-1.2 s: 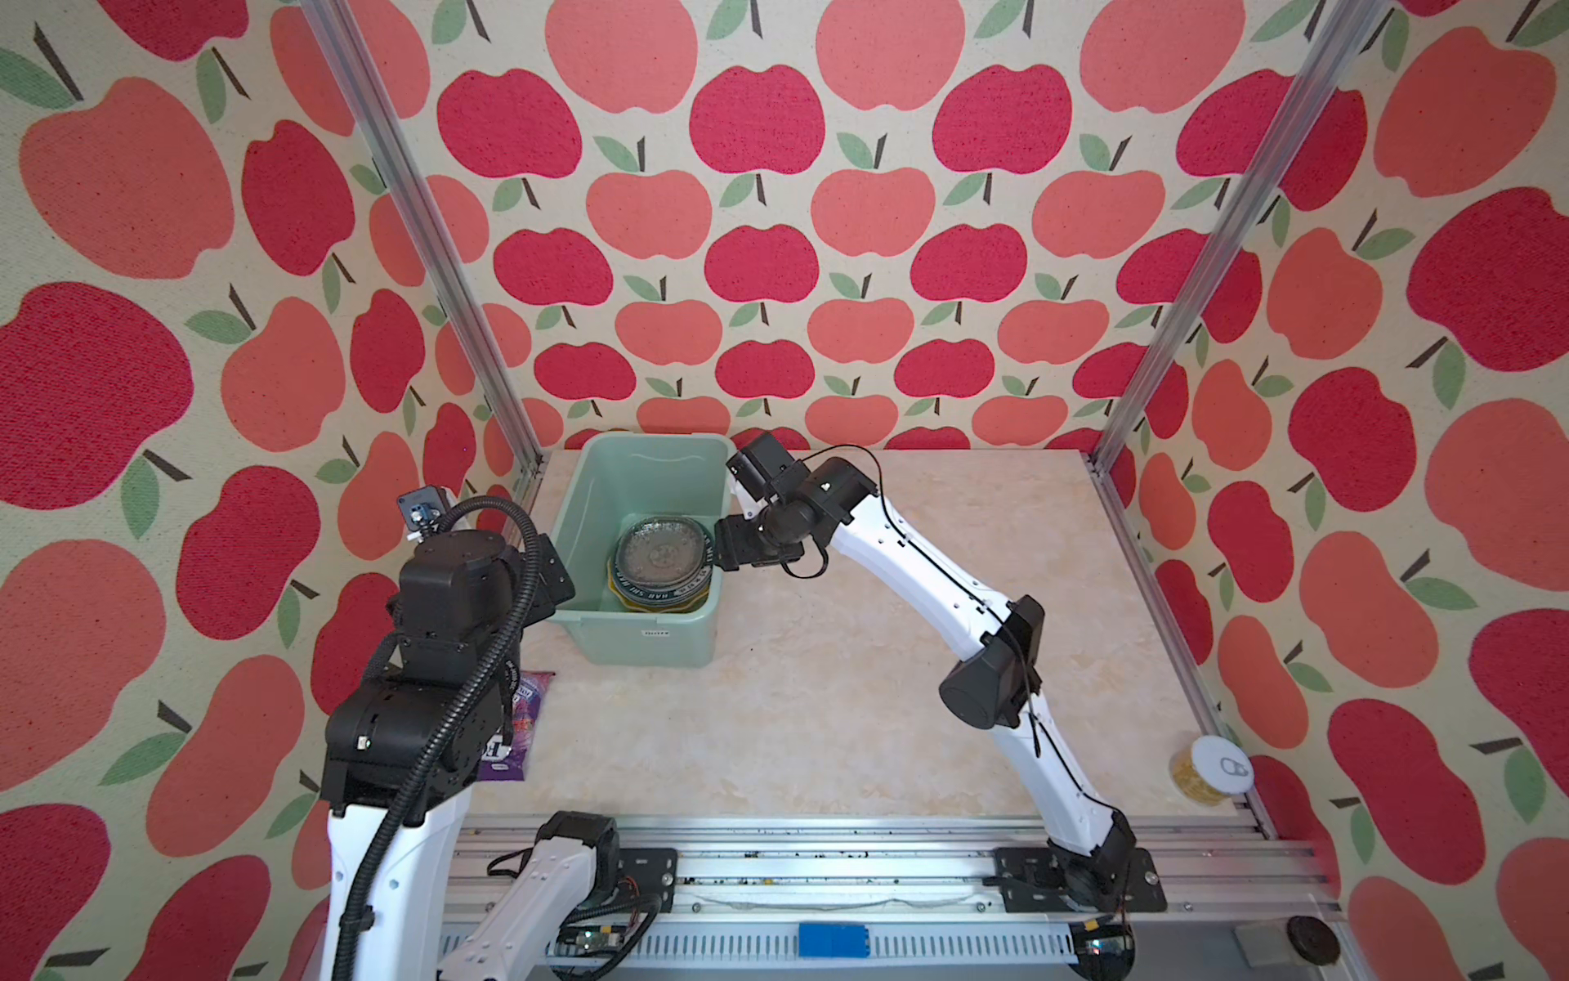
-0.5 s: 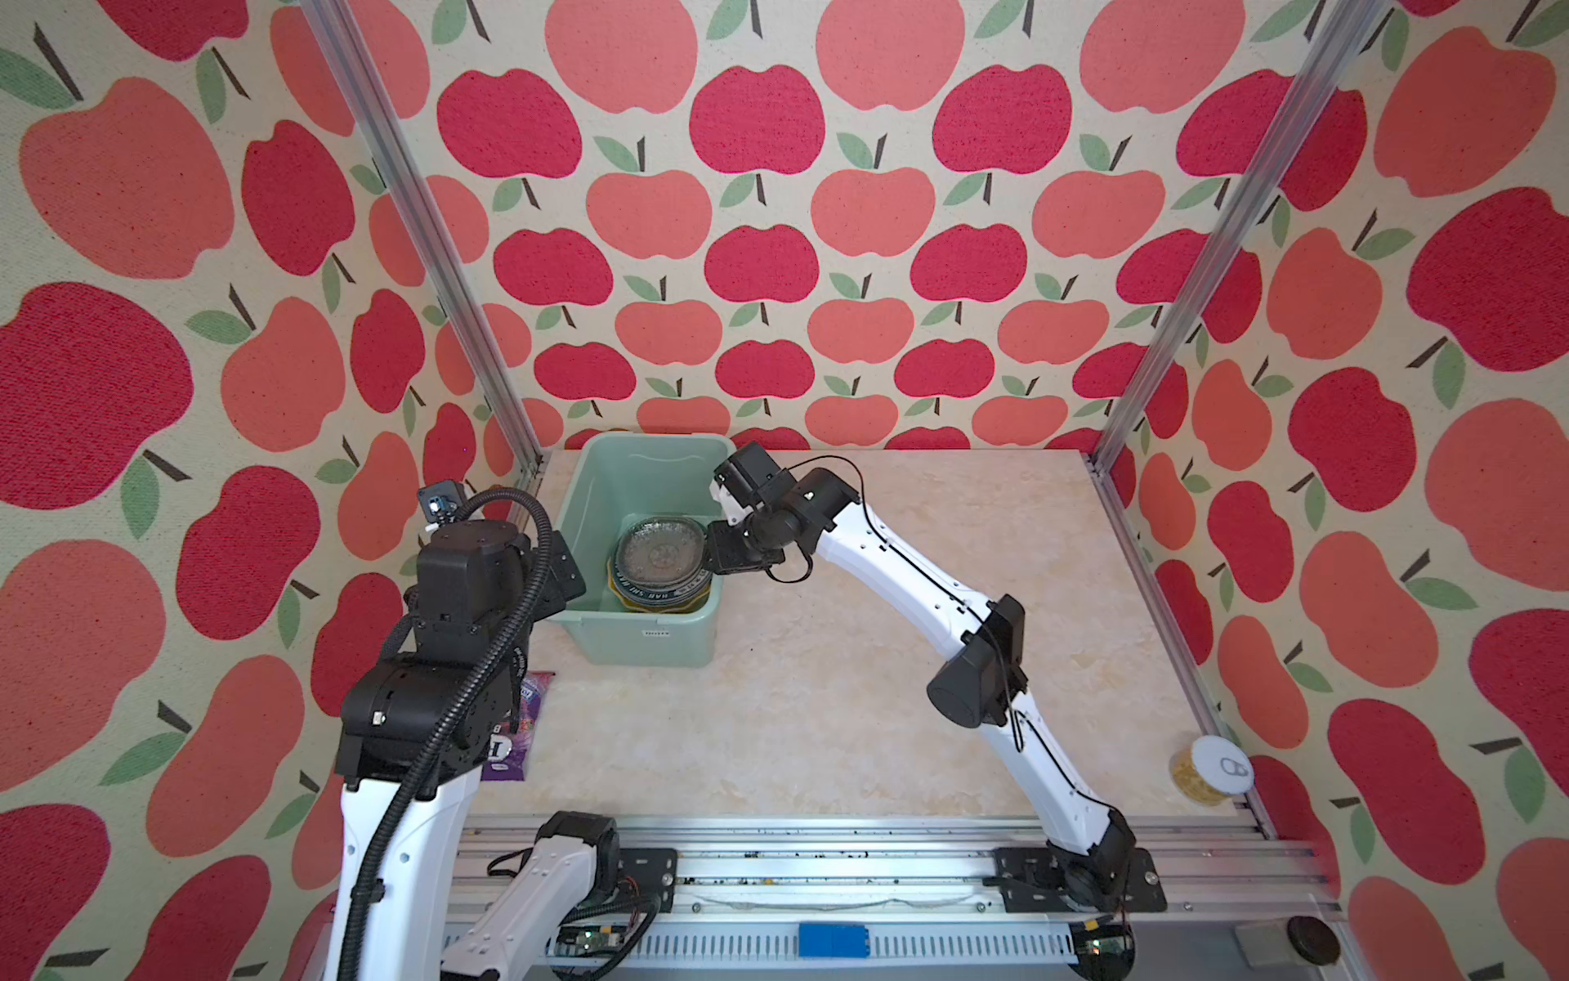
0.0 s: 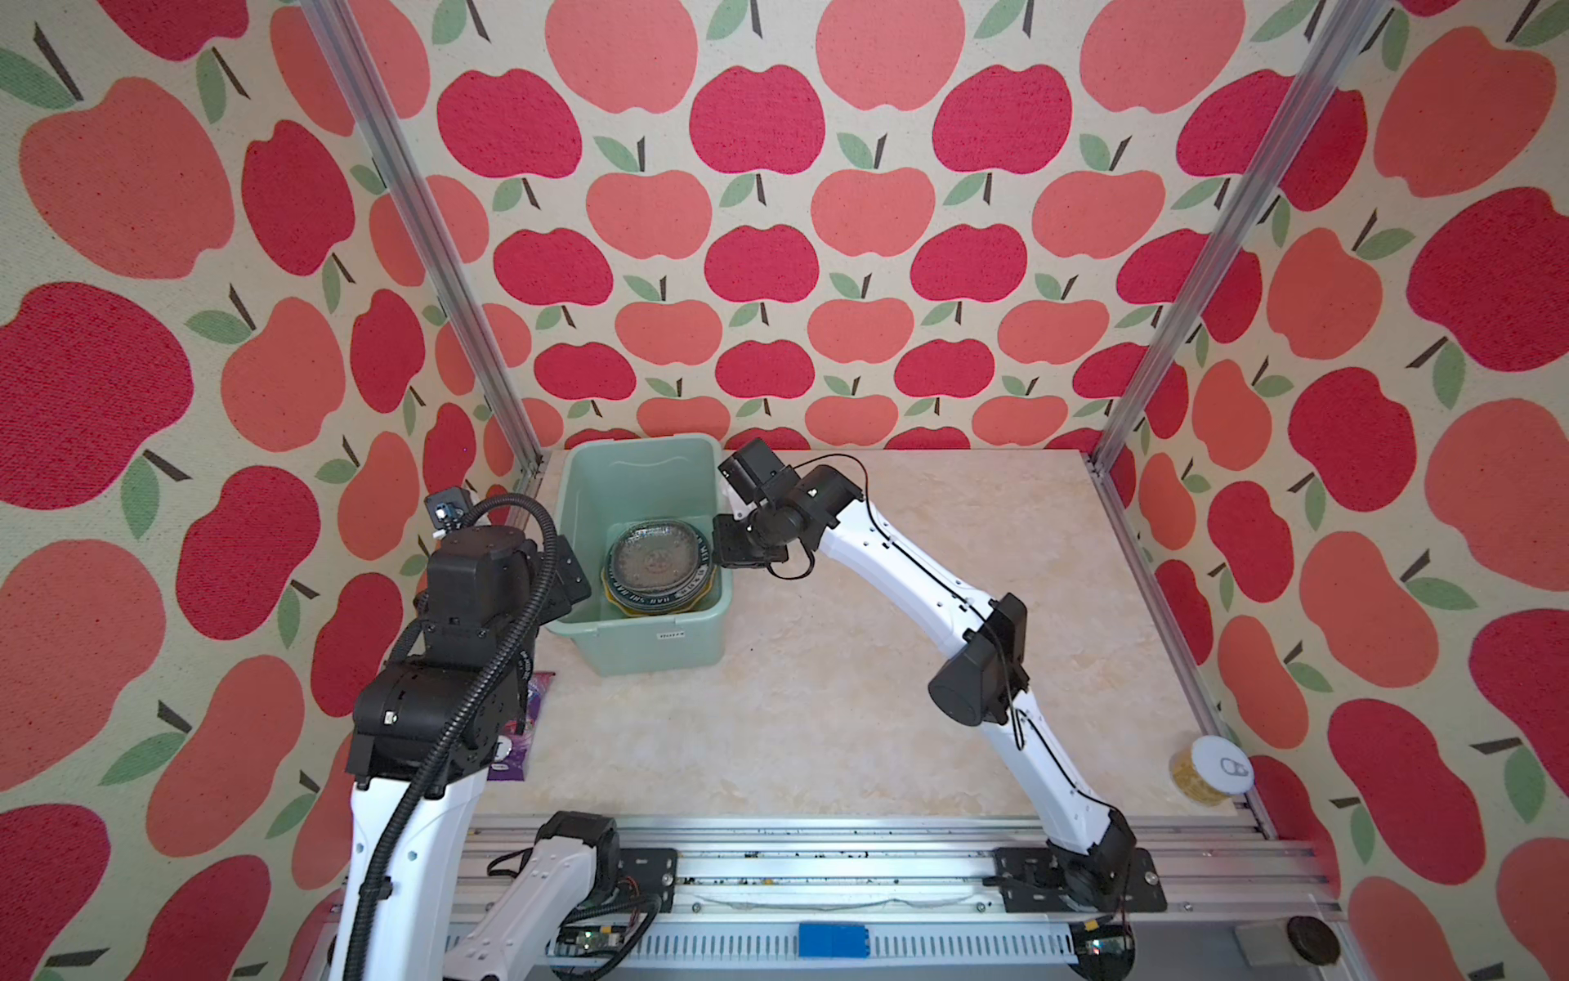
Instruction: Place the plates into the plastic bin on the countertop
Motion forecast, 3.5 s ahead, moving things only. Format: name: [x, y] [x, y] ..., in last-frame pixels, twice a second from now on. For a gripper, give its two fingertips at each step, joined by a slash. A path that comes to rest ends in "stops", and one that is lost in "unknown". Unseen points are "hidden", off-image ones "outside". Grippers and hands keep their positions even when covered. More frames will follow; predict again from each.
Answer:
green plastic bin: [642, 554] [674, 579] [770, 598] [824, 608] stops
stack of plates: [659, 569] [682, 594] [767, 611] [821, 623] stops
left gripper: [559, 579]/[579, 594] [561, 581]/[581, 596] [569, 576]/[588, 591] [598, 564]/[618, 579] [610, 522]/[630, 537] [607, 572]/[626, 589] [617, 595]/[634, 615] [630, 603]/[645, 625]
right gripper: [711, 557]/[723, 562] [748, 571]/[760, 576] [848, 606]/[860, 611] [900, 635]/[912, 640] [934, 522]/[932, 503] [991, 590]/[990, 565] [1003, 616]/[1006, 588] [995, 620]/[1000, 591]

